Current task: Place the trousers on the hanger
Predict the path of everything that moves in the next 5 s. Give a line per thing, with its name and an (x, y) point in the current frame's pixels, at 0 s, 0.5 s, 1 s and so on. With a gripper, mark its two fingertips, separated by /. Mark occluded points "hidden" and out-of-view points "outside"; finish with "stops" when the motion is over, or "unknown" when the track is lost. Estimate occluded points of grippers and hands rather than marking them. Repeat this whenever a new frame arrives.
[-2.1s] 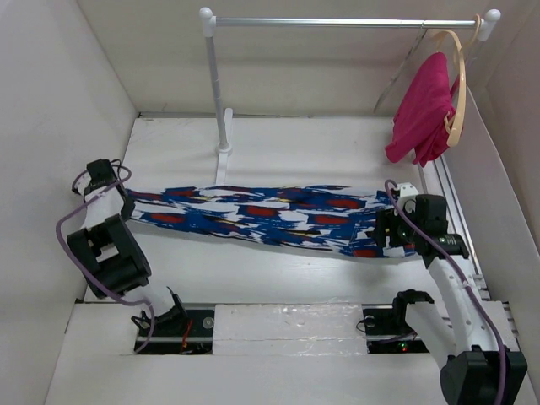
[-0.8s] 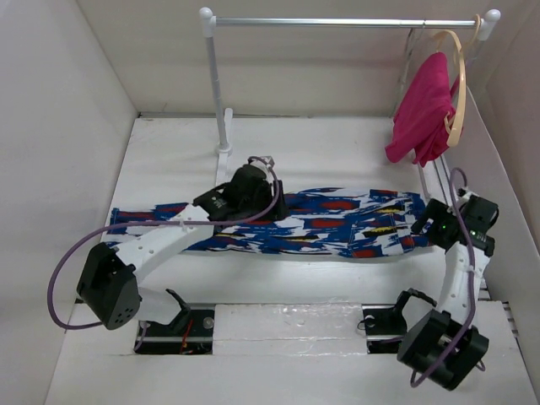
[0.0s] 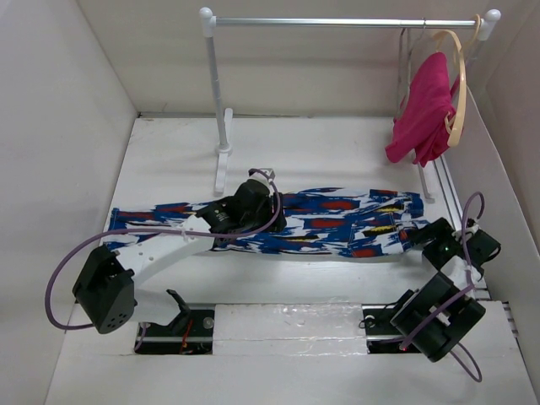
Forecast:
blue patterned trousers: (277, 224) (277, 224) (280, 226) (297, 221) (294, 223) (289, 215) (265, 213) (234, 222) (230, 226) (226, 230) (224, 232)
robot's left gripper: (269, 221)/(285, 222) (269, 224)/(285, 226) (276, 218)/(282, 218) (263, 234)/(265, 233) (282, 251)/(284, 251) (314, 253)/(316, 253) (250, 186)/(254, 185) (153, 135)/(158, 130) (187, 185)/(197, 179) (204, 240)/(210, 234) (212, 216)/(213, 214)
robot's right gripper: (409, 232)/(423, 250) (417, 228)/(435, 245) (415, 239)/(416, 241) (446, 205)/(446, 205) (403, 206)/(403, 206) (335, 155)/(336, 155) (292, 138)/(292, 138) (165, 202)/(172, 194) (237, 221)/(237, 221) (283, 241)/(283, 241) (295, 244)/(300, 240)

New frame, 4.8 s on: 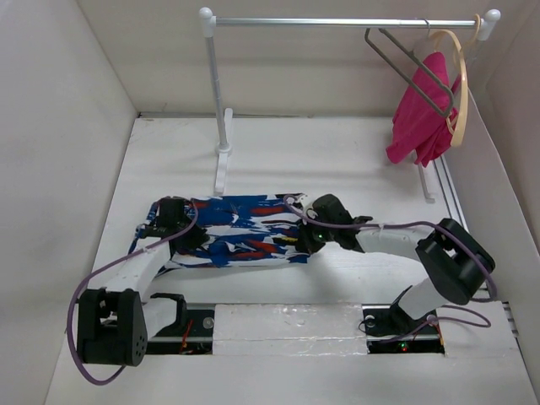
grey metal hanger: (412, 70) (411, 69) (411, 68) (408, 64) (406, 60) (402, 71) (375, 125) (348, 178) (336, 202) (333, 213) (330, 224)
robot's left gripper: (206, 237)/(208, 235) (269, 177)/(271, 177) (301, 202)/(303, 202) (296, 210)/(299, 210) (293, 208)/(300, 209) (301, 178)/(318, 179) (337, 160)/(355, 160) (340, 192)/(357, 188) (345, 202)/(354, 199) (352, 203)/(355, 202) (334, 229)/(336, 229)
robot's right gripper: (297, 247)/(297, 247) (317, 121)/(317, 121) (437, 63)/(464, 50) (428, 83)/(444, 74) (412, 88)/(412, 88) (423, 98)/(423, 98) (388, 160)/(388, 160) (367, 203)/(368, 203) (360, 222)/(360, 222) (351, 231)/(363, 224) (343, 241)/(354, 232)

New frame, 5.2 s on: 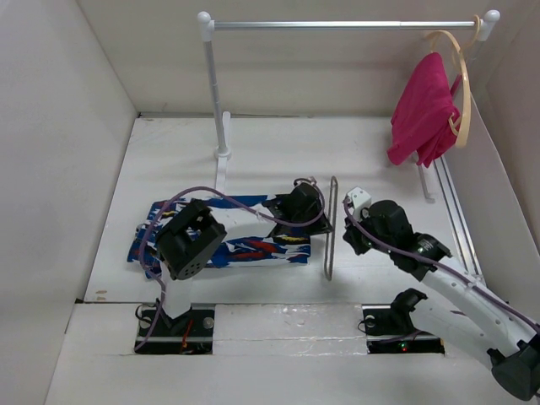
blue patterned trousers: (224, 232) (224, 232) (224, 232) (224, 232) (241, 229) (276, 225) (281, 226) (281, 227) (282, 227) (276, 216) (290, 185)
grey metal hanger: (329, 228) (316, 231) (307, 233) (304, 233) (299, 230) (288, 226) (280, 227) (275, 227) (274, 224) (271, 202) (275, 165)
robot's left gripper: (330, 230)/(333, 229) (313, 237)/(315, 236) (304, 234)/(306, 233) (303, 234)/(305, 233) (301, 232)/(303, 231) (285, 227)/(288, 226) (277, 228)/(279, 227) (272, 227)/(275, 226) (273, 224)/(275, 223) (273, 191)/(276, 191) (277, 163)/(280, 162)
robot's right gripper: (344, 236)/(344, 236) (320, 232)/(320, 232) (305, 234)/(308, 232) (301, 229)/(308, 225) (305, 223)/(305, 223) (360, 211)/(360, 211) (361, 216)/(361, 216) (361, 215)/(361, 215) (362, 215)/(362, 215) (351, 191)/(366, 183) (275, 194)/(286, 180)

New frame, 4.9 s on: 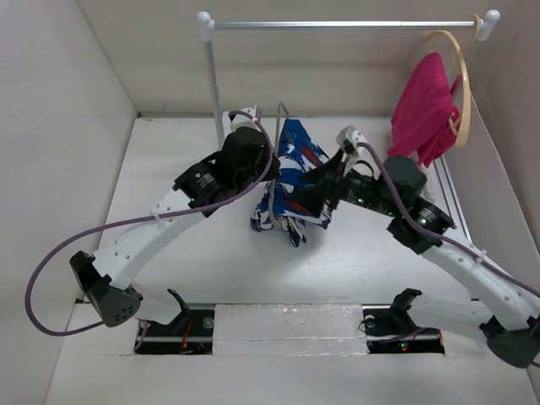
blue patterned trousers: (292, 184) (281, 187) (273, 183) (281, 168) (307, 135) (360, 105) (389, 91) (389, 91) (383, 100) (377, 111) (375, 102)
grey metal hanger: (275, 164) (274, 168) (272, 166) (282, 154) (311, 115) (371, 76) (410, 56) (416, 59) (408, 69) (400, 77) (394, 79)
robot's left gripper: (276, 162)/(279, 161) (277, 168)/(280, 168) (271, 168)/(274, 167) (278, 142)/(294, 140) (266, 121)/(285, 118) (248, 158)/(265, 155) (244, 178)/(260, 176) (245, 181)/(261, 178) (245, 182)/(265, 178) (238, 157)/(271, 151) (244, 190)/(275, 187)
robot's right gripper: (288, 190)/(299, 174) (258, 202)/(270, 191) (260, 205)/(261, 205) (268, 192)/(271, 191) (296, 150)/(299, 150) (347, 99)/(349, 100) (372, 74)/(372, 76) (377, 73)/(377, 75) (381, 71)/(386, 79) (403, 84)/(425, 89) (386, 162)/(417, 152)

